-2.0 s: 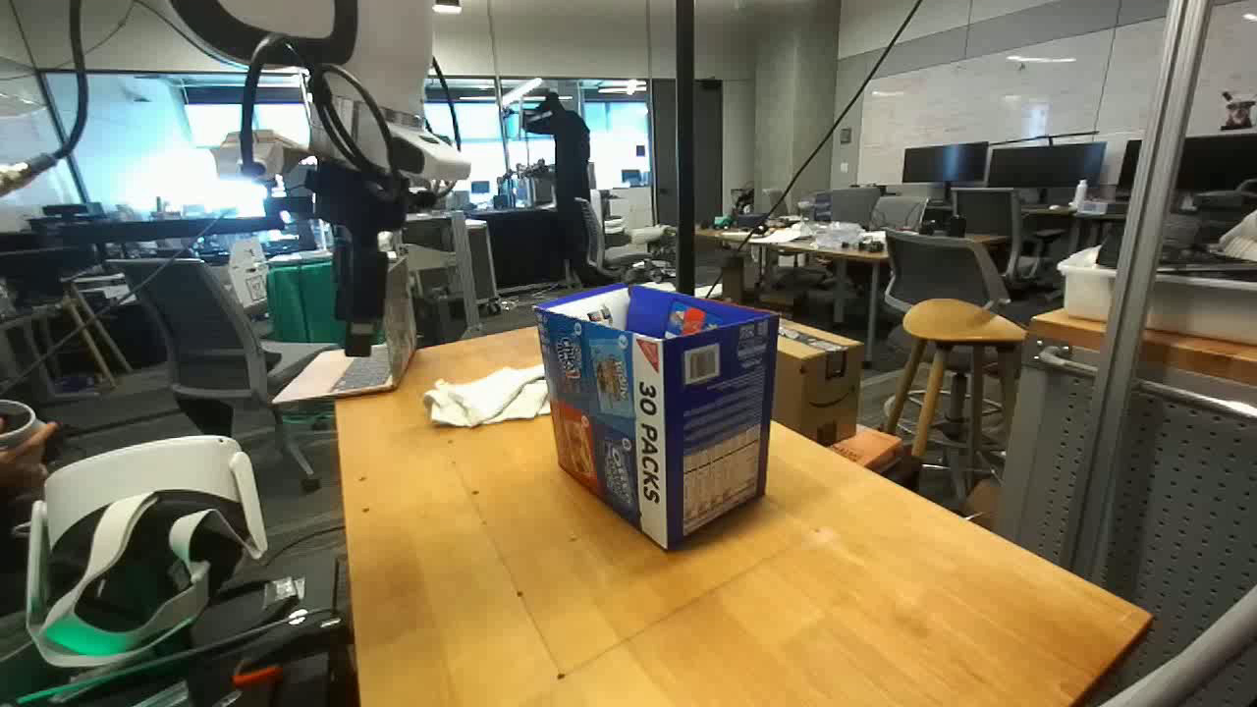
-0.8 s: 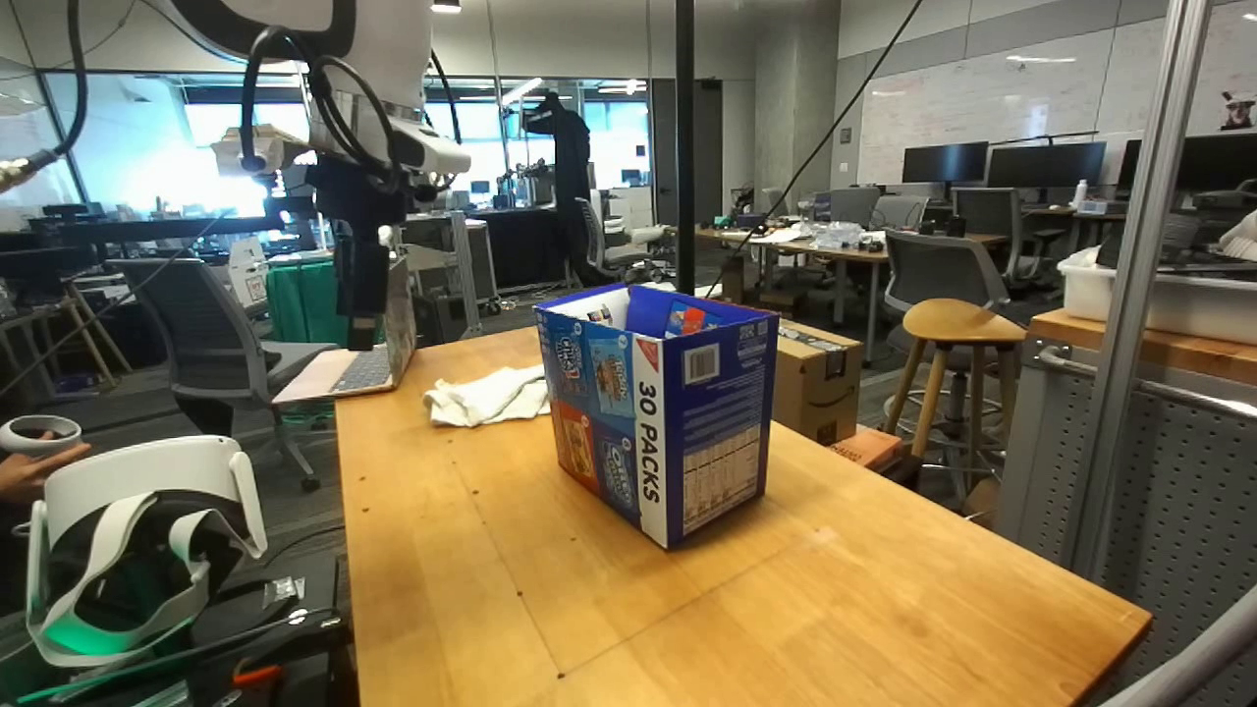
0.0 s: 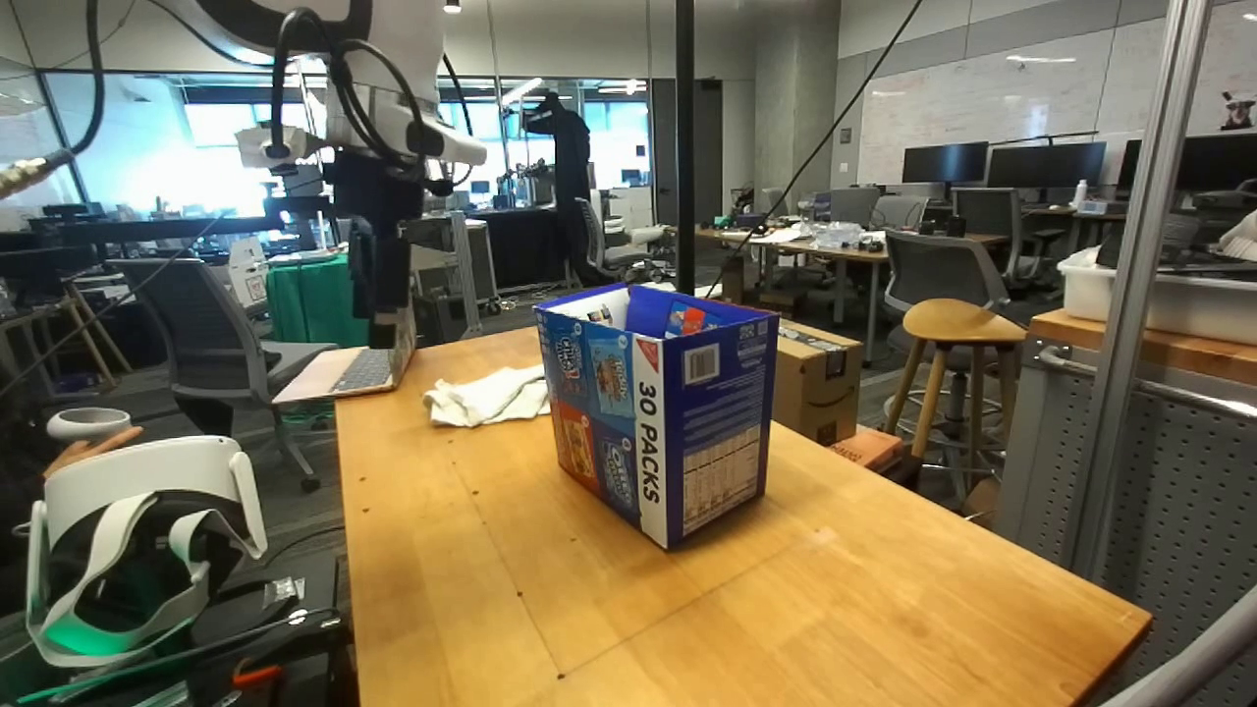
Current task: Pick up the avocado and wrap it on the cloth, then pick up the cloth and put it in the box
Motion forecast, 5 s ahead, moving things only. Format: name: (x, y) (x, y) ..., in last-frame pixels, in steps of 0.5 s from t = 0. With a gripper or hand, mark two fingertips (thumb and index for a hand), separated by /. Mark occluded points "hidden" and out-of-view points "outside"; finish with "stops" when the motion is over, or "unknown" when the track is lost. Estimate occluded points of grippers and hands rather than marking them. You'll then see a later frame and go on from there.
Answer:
blue snack box: (658, 410) (658, 410) (658, 410) (658, 410) (658, 410) (658, 410) (657, 412) (660, 422) (675, 443) (683, 452) (683, 452)
operator's hand: (82, 440)/(141, 430) (130, 436)/(184, 434) (195, 441)/(240, 441) (230, 455)/(269, 456) outside outside outside outside outside outside (167, 383)/(210, 369)
gripper: (383, 348)/(366, 321) (477, 316)/(442, 298) (583, 288)/(529, 280) (671, 287)/(606, 279) (736, 298)/(664, 289) (757, 335)/(683, 320) (741, 365)/(688, 351) (717, 376)/(706, 372) (747, 386)/(731, 380) (724, 365)/(684, 350) (643, 246)/(585, 247)

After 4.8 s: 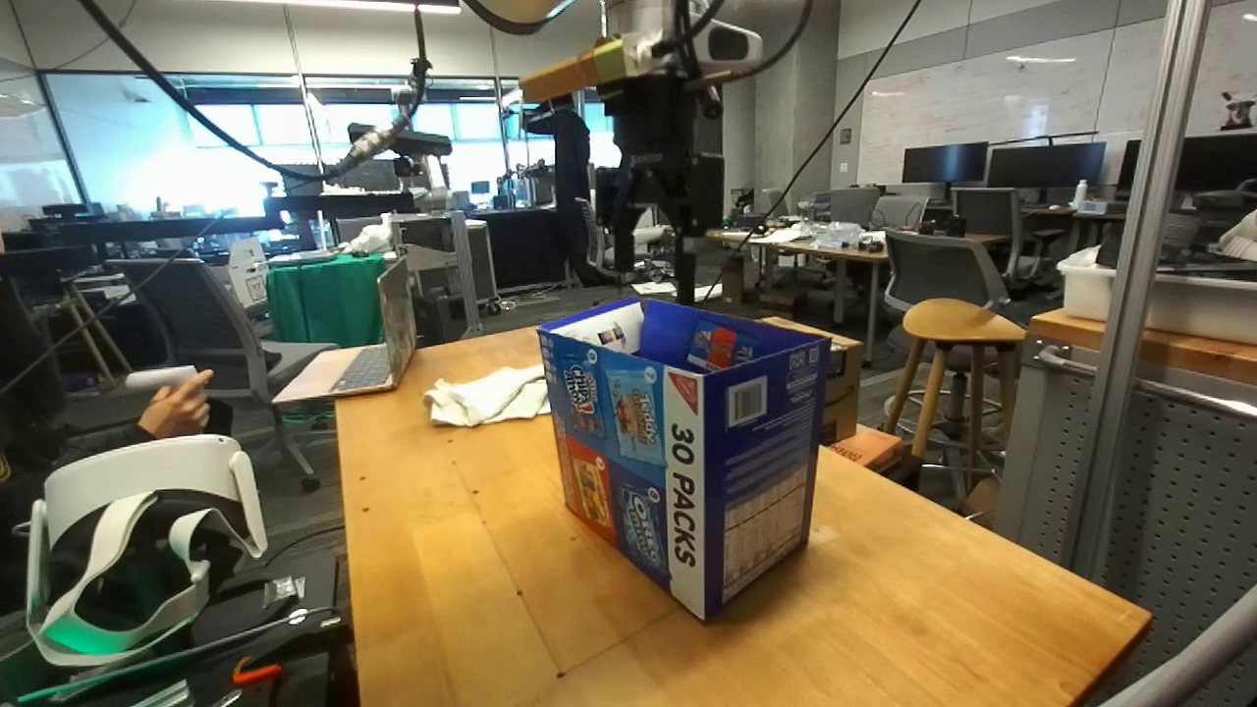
operator's hand: (165, 387)/(210, 373) (169, 378)/(210, 362) (178, 386)/(215, 374) (187, 396)/(220, 387) (198, 403)/(227, 397) (212, 406)/(240, 399) (226, 408)/(254, 400) (216, 410)/(243, 403) (202, 412)/(228, 408) (188, 416)/(217, 415) (178, 404)/(210, 399)
gripper: (686, 282)/(630, 276) (581, 246)/(528, 248) (520, 285)/(469, 282) (506, 334)/(453, 325) (484, 369)/(430, 354) (476, 370)/(421, 355) (480, 373)/(425, 359) (511, 385)/(458, 373) (499, 403)/(450, 390) (468, 413)/(430, 403) (465, 413)/(453, 410)

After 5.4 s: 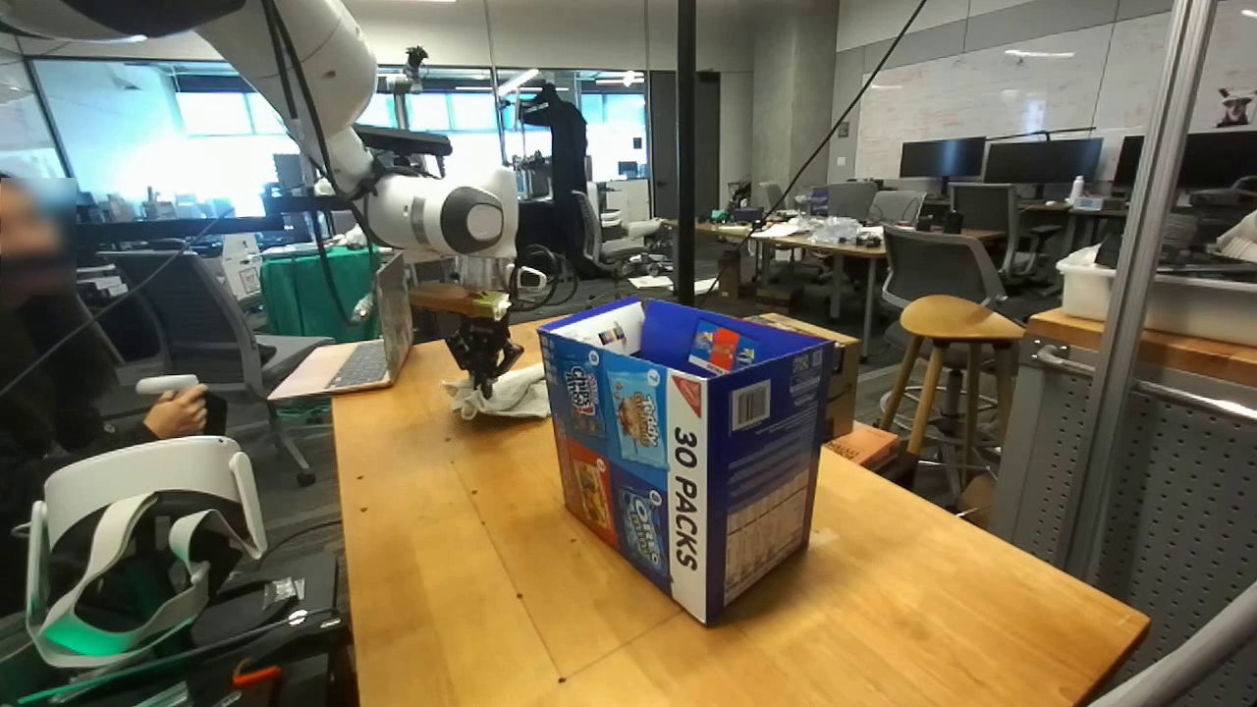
white cloth: (505, 393) (528, 359) (546, 316) (503, 301) (467, 309) (449, 321) (468, 359) (486, 405) (484, 432) (483, 450) (483, 450)
operator's hand: (169, 395)/(204, 387) (146, 342)/(182, 338) (120, 300)/(155, 295) (95, 294)/(131, 288) (68, 293)/(106, 287) (87, 323)/(128, 318) (144, 374)/(189, 367) (153, 399)/(199, 388) (122, 408)/(168, 396) (107, 418)/(151, 407) (122, 429)/(163, 427)
gripper: (487, 398)/(482, 397) (542, 311)/(538, 311) (531, 228)/(527, 230) (498, 174)/(494, 176) (452, 185)/(448, 189) (422, 187)/(418, 190) (450, 244)/(446, 246) (505, 308)/(487, 315) (500, 315)/(464, 321) (451, 342)/(413, 338) (454, 377)/(408, 370)

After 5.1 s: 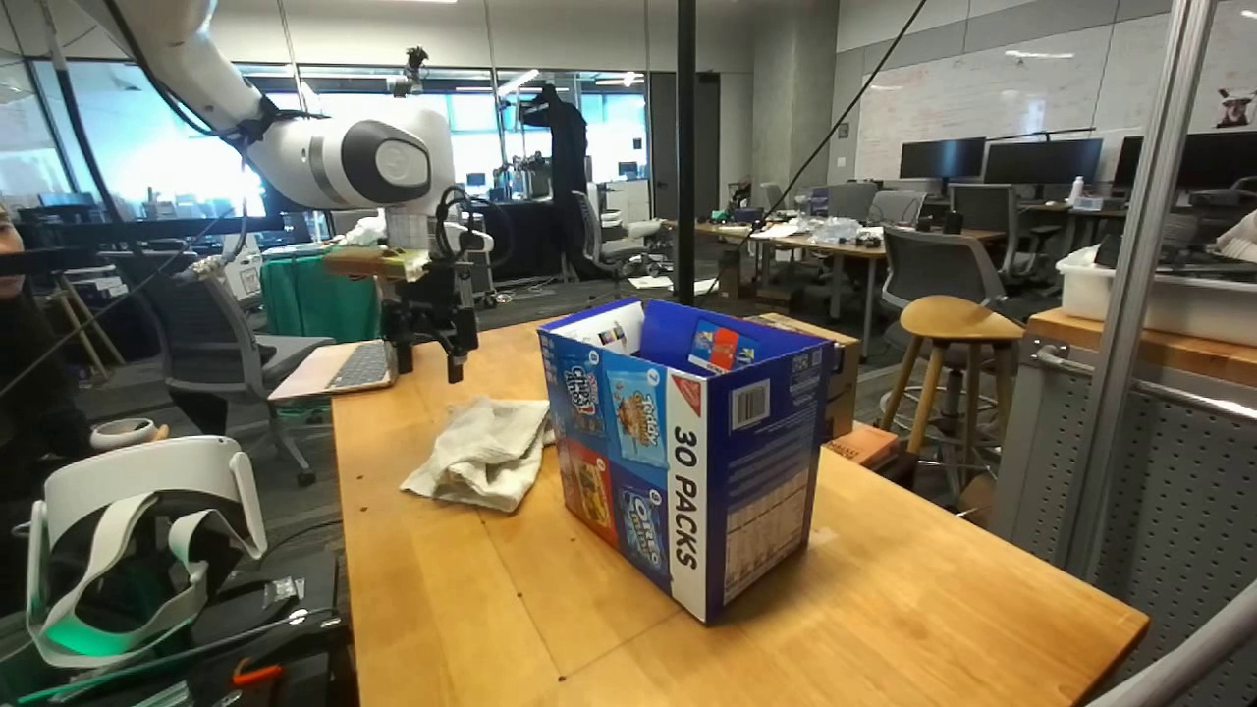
white cloth: (483, 450) (483, 450) (483, 450) (483, 450) (483, 450) (483, 450) (483, 451) (486, 447) (507, 424) (524, 407) (513, 399)
operator's hand: (124, 430)/(165, 430) outside outside outside outside outside (130, 432)/(167, 426) (138, 412)/(173, 405) (147, 388)/(182, 384) (133, 386)/(169, 377) (79, 353)/(112, 342)
gripper: (456, 380)/(410, 373) (469, 406)/(417, 397) (459, 438)/(405, 424) (469, 442)/(415, 432) (497, 430)/(439, 439) (501, 437)/(445, 446) (494, 437)/(465, 442) (491, 416)/(486, 418) (535, 341)/(530, 343) (540, 307)/(535, 310) (505, 309)/(500, 312)

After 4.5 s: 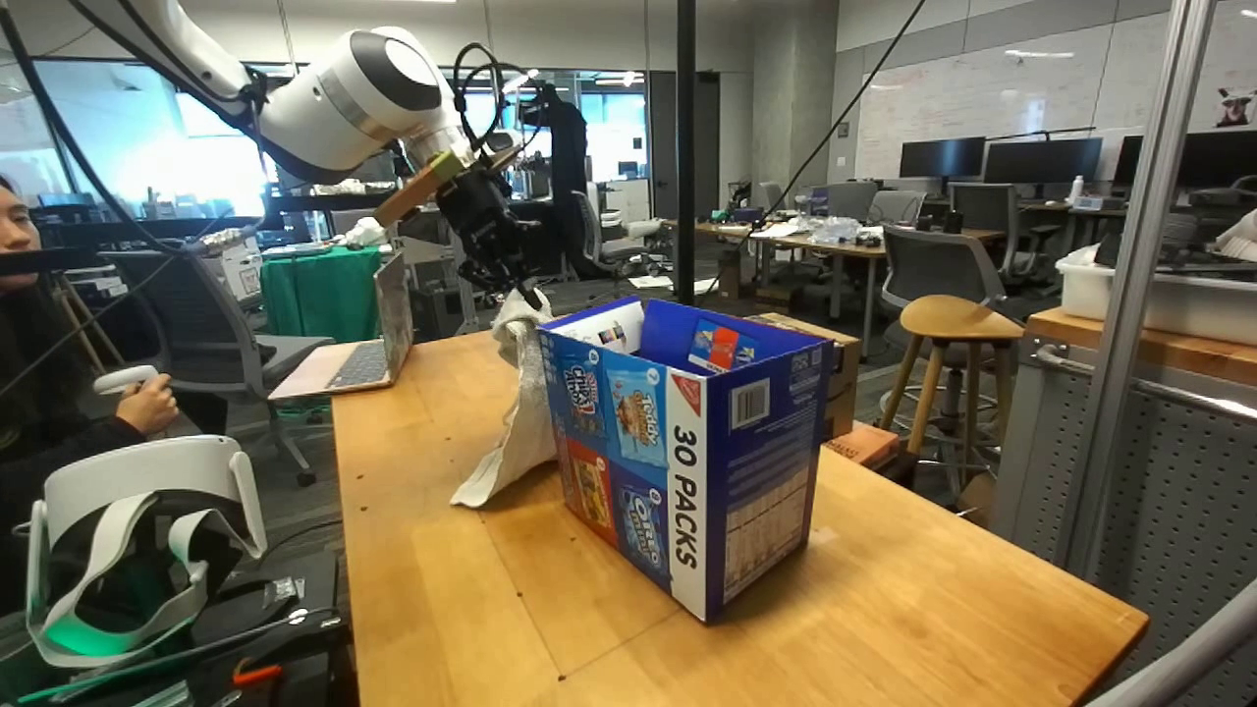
white cloth: (524, 407) (508, 397) (444, 377) (400, 364) (393, 382) (414, 412) (441, 424) (463, 426) (483, 426) (492, 428) (493, 430)
operator's hand: (132, 387)/(167, 377) (74, 351)/(107, 339) (6, 308)/(33, 300) (24, 330)/(58, 320) (86, 364)/(123, 354) (157, 390)/(191, 379) (212, 411)/(243, 402) (241, 423)/(271, 415) (263, 432)/(292, 423) (253, 435)/(285, 425) (223, 408)/(257, 395)
gripper: (539, 308)/(534, 311) (501, 308)/(496, 310) (420, 281)/(415, 284) (363, 245)/(358, 248) (353, 283)/(347, 285) (393, 343)/(387, 344) (473, 359)/(467, 360) (525, 382)/(519, 382) (554, 377)/(549, 377) (590, 397)/(584, 398) (610, 398)/(582, 398)

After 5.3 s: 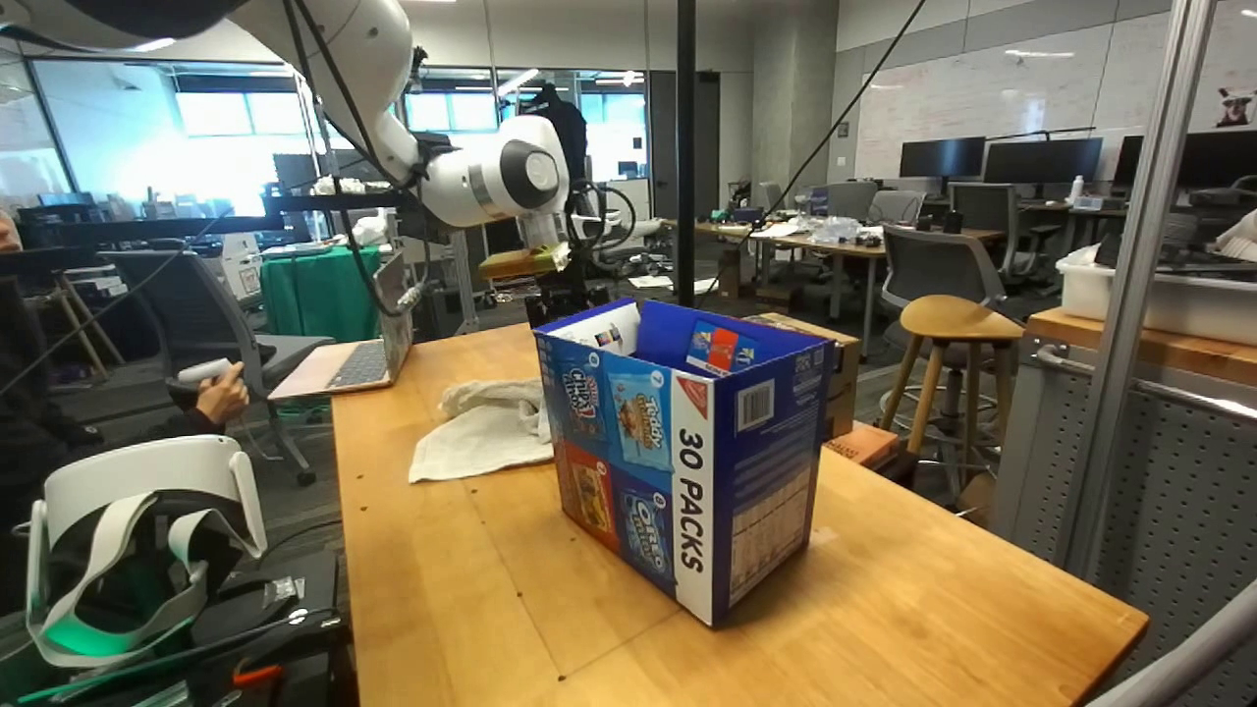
green avocado: hidden hidden hidden hidden hidden hidden hidden hidden hidden (566, 308) (514, 329)
operator's hand: (206, 381)/(242, 365) (248, 394)/(280, 385) (282, 406)/(310, 398) (299, 410)/(324, 399) (304, 410)/(327, 400) (303, 414)/(326, 404) (283, 410)/(308, 404) (258, 404)/(286, 403) (195, 405)/(230, 398) (110, 411)/(150, 404) (75, 430)/(119, 423)
gripper: (601, 356)/(562, 358) (566, 317)/(523, 322) (586, 330)/(542, 334) (603, 347)/(558, 349) (602, 357)/(557, 358) (603, 372)/(557, 372) (596, 382)/(561, 381) (596, 380)/(562, 379) (609, 345)/(574, 345) (598, 320)/(561, 322) (543, 332)/(508, 336)

